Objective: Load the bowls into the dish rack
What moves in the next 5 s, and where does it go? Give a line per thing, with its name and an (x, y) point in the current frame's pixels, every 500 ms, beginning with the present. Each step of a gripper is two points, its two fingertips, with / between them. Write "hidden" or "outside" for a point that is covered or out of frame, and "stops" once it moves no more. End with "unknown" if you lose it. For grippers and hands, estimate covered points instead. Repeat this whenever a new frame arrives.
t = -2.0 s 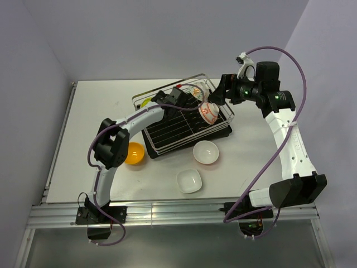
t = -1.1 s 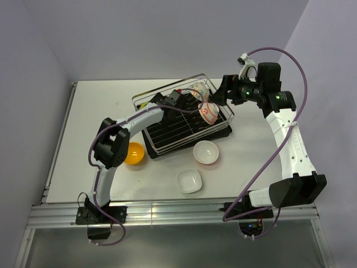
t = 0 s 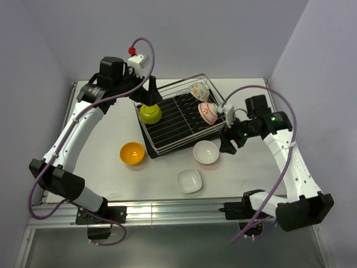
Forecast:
orange bowl with white interior: (206, 152) (206, 152) (206, 152) (206, 152) (205, 149) (212, 118) (217, 101) (216, 102) (214, 102) (212, 105) (211, 107)
robot's left gripper: (146, 91)/(162, 98) (145, 90)/(158, 95) (144, 89)/(158, 95) (144, 92)/(158, 97) (145, 93)/(158, 99) (150, 89)/(163, 96) (183, 96)/(197, 112) (198, 103)/(214, 116) (202, 104)/(217, 117) (201, 104)/(217, 117) (204, 107)/(215, 118)
robot's right gripper: (220, 150)/(227, 139) (209, 166)/(210, 153) (206, 167)/(205, 157) (205, 165)/(205, 164) (204, 164)/(204, 164) (207, 125)/(207, 125) (216, 96)/(216, 96) (217, 94)/(217, 95) (219, 92)/(219, 92) (215, 96)/(215, 96) (215, 98)/(214, 99)

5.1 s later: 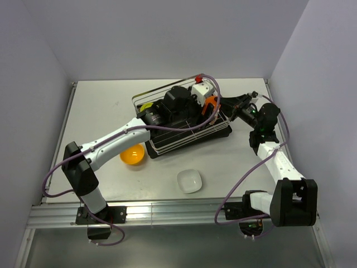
orange bowl with white interior: (211, 107) (211, 108) (207, 109) (197, 103) (183, 102) (165, 110) (160, 118) hidden hidden hidden (162, 133)
robot's left gripper: (203, 107)/(215, 118) (203, 107)/(214, 118) (201, 110)/(212, 121) (191, 104)/(202, 112) (175, 97)/(187, 104) (157, 106)/(169, 113) (154, 111)/(166, 119) (159, 119)/(169, 128) (159, 120)/(169, 130) (158, 124)/(170, 137) (159, 127)/(171, 141)
robot's right gripper: (214, 98)/(214, 99) (214, 98)/(214, 99) (212, 102)/(212, 103) (210, 97)/(208, 107) (209, 95)/(207, 106) (209, 92)/(208, 103) (213, 86)/(213, 99) (216, 87)/(217, 99) stops

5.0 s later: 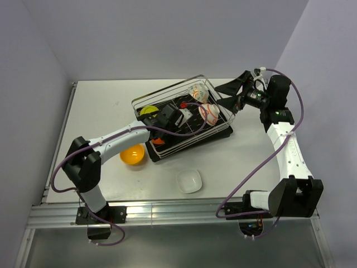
orange bowl with white interior: (162, 133) (163, 136) (163, 138) (165, 140) (166, 144) stops
yellow bowl: (132, 154) (132, 154) (132, 154) (132, 154) (132, 154) (132, 154) (132, 154) (132, 154) (129, 150) (117, 127) (149, 102)
robot's left gripper: (159, 127)/(171, 141) (161, 128)/(174, 143) (156, 115)/(159, 117) (156, 122)/(161, 127) (155, 121)/(164, 131) (125, 93)/(139, 101) (106, 133)/(118, 136) (116, 144)/(126, 147) (121, 151)/(123, 152) (111, 127)/(111, 127) (140, 95)/(141, 95)
robot's right gripper: (216, 88)/(217, 100) (215, 89)/(217, 101) (215, 89)/(217, 100) (215, 89)/(217, 100) (215, 90)/(216, 100) (212, 91)/(217, 99) (194, 105)/(205, 105) (192, 110)/(205, 108) (193, 110)/(205, 108) (192, 109)/(205, 107) (198, 100)/(212, 97)

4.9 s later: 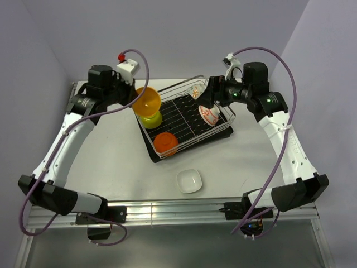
yellow bowl: (146, 102) (178, 104) (195, 106) (198, 108) (199, 108) (194, 106) (190, 106) (190, 106) (190, 106) (177, 96) (163, 92)
robot's left gripper: (138, 95)/(138, 95) (180, 101)/(180, 101) (185, 101)/(186, 101) (188, 102)/(189, 102) (183, 99)/(201, 107) (167, 98)/(178, 97) (176, 108)/(184, 106) (180, 111)/(187, 109) (180, 110)/(187, 108) (166, 100)/(176, 100) (157, 94)/(170, 99)
robot's right gripper: (197, 101)/(211, 97) (209, 103)/(224, 101) (209, 103)/(220, 102) (205, 106)/(211, 105) (206, 107)/(207, 106) (198, 104)/(198, 104) (192, 105)/(192, 104) (191, 105)/(192, 105) (190, 105)/(192, 104) (187, 105)/(199, 102) (208, 95)/(220, 94)

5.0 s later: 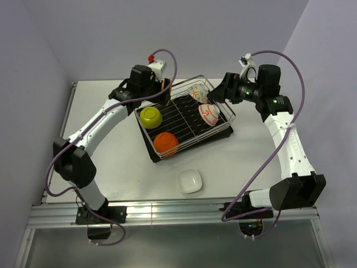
yellow bowl: (163, 92) hidden hidden hidden hidden (173, 118) (173, 118) (173, 118) (174, 120) (176, 124) (178, 125)
robot's left gripper: (157, 93)/(170, 97) (160, 99)/(171, 108) (161, 103)/(170, 113) (164, 106)/(171, 117) (163, 106)/(173, 121) (165, 107)/(175, 123) (162, 99)/(175, 111) (155, 100)/(162, 104) (160, 105)/(166, 110) (164, 111)/(169, 116) (162, 111)/(169, 121)
robot's right gripper: (207, 95)/(219, 95) (211, 94)/(223, 94) (211, 94)/(223, 95) (214, 94)/(226, 95) (214, 94)/(226, 95) (214, 95)/(226, 96) (215, 107)/(226, 105) (217, 114)/(226, 111) stops

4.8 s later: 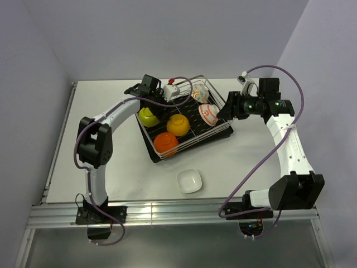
white square bowl: (189, 181) (189, 181) (189, 181) (189, 181) (189, 181) (189, 181) (189, 182) (188, 184) (188, 187) (189, 185) (188, 161)
robot's left gripper: (162, 110)/(169, 119) (165, 110)/(172, 117) (161, 104)/(169, 111) (160, 96)/(170, 104) (149, 94)/(160, 103) (150, 101)/(161, 110) (150, 102)/(161, 111) (149, 105)/(160, 114) (148, 108)/(159, 117) (148, 109)/(159, 118) (151, 102)/(161, 111)
robot's right gripper: (217, 115)/(226, 114) (217, 114)/(226, 114) (218, 115)/(226, 114) (203, 142)/(207, 139) (197, 177)/(198, 172) (198, 179)/(199, 171) (196, 179)/(198, 170) (193, 178)/(193, 173) (191, 180)/(192, 173) (189, 174)/(189, 174) (193, 138)/(193, 138)

